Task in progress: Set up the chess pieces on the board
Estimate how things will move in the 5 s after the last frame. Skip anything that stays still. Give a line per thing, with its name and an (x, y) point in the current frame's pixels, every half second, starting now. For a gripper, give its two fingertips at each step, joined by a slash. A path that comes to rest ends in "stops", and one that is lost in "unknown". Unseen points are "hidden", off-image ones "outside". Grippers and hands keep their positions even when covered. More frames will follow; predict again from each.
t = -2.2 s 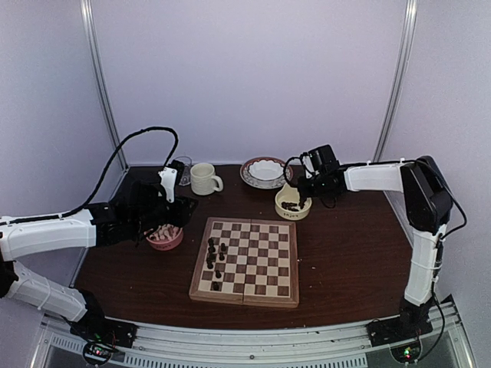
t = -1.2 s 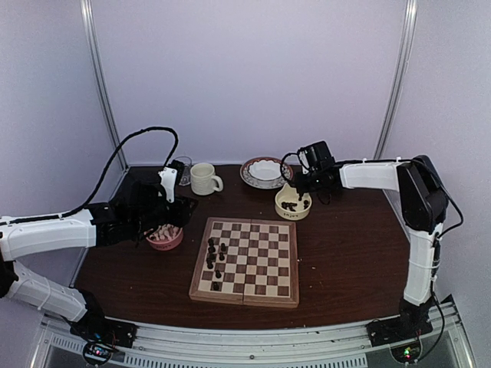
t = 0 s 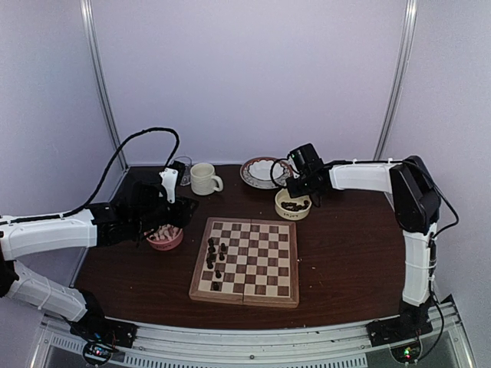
robot's left gripper: (184, 199)/(198, 203) (188, 201)/(201, 205) (220, 212)/(229, 216) (235, 220)/(242, 223) (239, 223)/(245, 224) (243, 225)/(247, 226) (246, 225)/(247, 225) (241, 226)/(243, 226) (239, 222)/(241, 223) (241, 221)/(242, 222) (243, 225)/(244, 225)
robot's right gripper: (295, 188)/(299, 186) (284, 186)/(288, 185) (267, 215)/(271, 212) (253, 225)/(257, 221) (248, 230)/(251, 225) (247, 231)/(250, 226) (245, 232)/(250, 226) (245, 238)/(256, 221) (248, 238)/(257, 224) stops

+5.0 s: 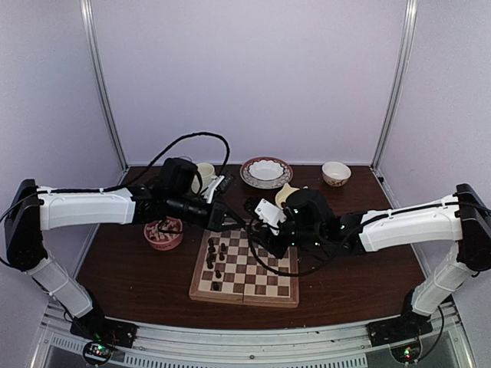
dark chess pawn: (247, 227) (246, 227) (231, 222) hidden hidden hidden hidden (224, 238) stops
robot's left gripper: (243, 225)/(244, 225) (242, 225)/(244, 226) (225, 217)/(227, 218) (227, 220)/(230, 221) (225, 229)/(228, 231) (226, 231)/(228, 233) (226, 234)/(228, 236) (224, 236)/(227, 238) stops
robot's right gripper: (249, 237)/(255, 228) (251, 236)/(254, 232) (261, 223)/(264, 220) (276, 209)/(280, 207) stops

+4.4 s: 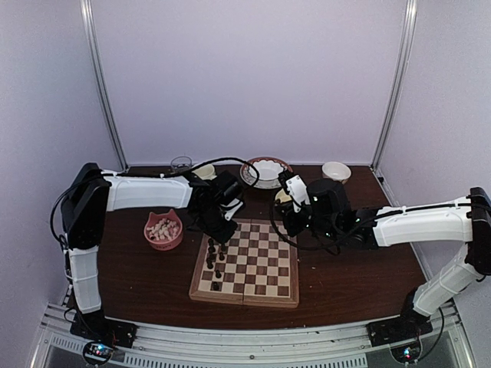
dark chess piece: hidden hidden (271, 210) (260, 217) (252, 229) (250, 233) (251, 234) (255, 234) (256, 234) (257, 233) (255, 229)
robot's left gripper: (223, 237)/(228, 240) (221, 235)/(229, 240) (215, 219)/(223, 225) (230, 219)/(244, 230) (240, 223)/(251, 232) (246, 230)/(254, 236) (247, 227)/(255, 232) (250, 229)/(255, 234) (254, 232)/(258, 235) (257, 232)/(259, 234) (248, 230)/(251, 231)
robot's right gripper: (278, 208)/(281, 206) (278, 208)/(281, 206) (271, 215)/(274, 212) (261, 220)/(264, 217) (248, 237)/(251, 233) (249, 239)/(252, 235) (247, 239)/(250, 235) (252, 238)/(255, 233) (254, 238)/(257, 234) (254, 240)/(258, 233) (247, 240)/(262, 217)

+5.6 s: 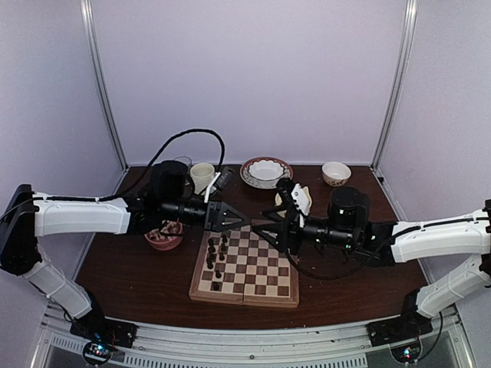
dark chess piece: (251, 222) (252, 217) (252, 215) (252, 214) (252, 214) (257, 220) (272, 242) (272, 261) (271, 270) stops
robot's left gripper: (248, 221)/(249, 222) (250, 216)/(250, 216) (250, 214)/(250, 214) (250, 213)/(250, 214) (249, 213)/(250, 214) (209, 196)/(220, 200) (189, 195)/(204, 198) (187, 196)/(203, 199) (187, 196)/(203, 199) (188, 196)/(204, 199) (195, 202)/(210, 206)
robot's right gripper: (253, 228)/(263, 214) (256, 217)/(263, 208) (252, 221)/(255, 216) (252, 219)/(254, 215) (253, 218)/(254, 215) (259, 214)/(261, 212) (278, 244)/(281, 240) (273, 263)/(274, 260) (273, 270)/(274, 267) (267, 274)/(274, 260) (282, 219)/(296, 207)

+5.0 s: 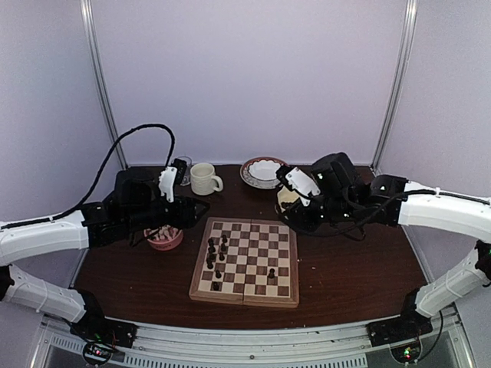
robot's left gripper: (194, 202)/(209, 206) (238, 215)/(252, 225) (278, 253)/(291, 268) (271, 266)/(282, 281) (267, 264)/(277, 276) (268, 270)/(275, 278) (272, 272)/(274, 275) (261, 260)/(263, 262) (209, 260)/(212, 262) (195, 269)/(197, 271) (201, 277)/(204, 279)
robot's right gripper: (280, 219)/(294, 206) (314, 208)/(332, 205) (329, 197)/(348, 197) (333, 194)/(351, 195) stops

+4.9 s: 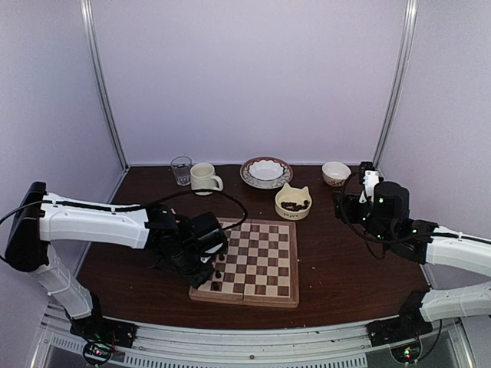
robot's left gripper: (200, 276)/(203, 278) (204, 280)/(207, 282) (205, 280)/(207, 282) (203, 280)/(208, 284) (195, 270)/(205, 279) (185, 214)/(197, 219) (197, 199)/(210, 203) (183, 195)/(196, 198) (183, 195)/(197, 199) (185, 196)/(198, 200) (186, 198)/(200, 203)
robot's right gripper: (334, 194)/(352, 195) (334, 194)/(352, 195) (334, 194)/(352, 195) (334, 194)/(352, 195) (333, 194)/(351, 195) (314, 191)/(327, 191) (292, 185)/(304, 182) (294, 209)/(304, 205) (295, 203)/(305, 200) (289, 198)/(297, 195) (283, 201)/(291, 197)

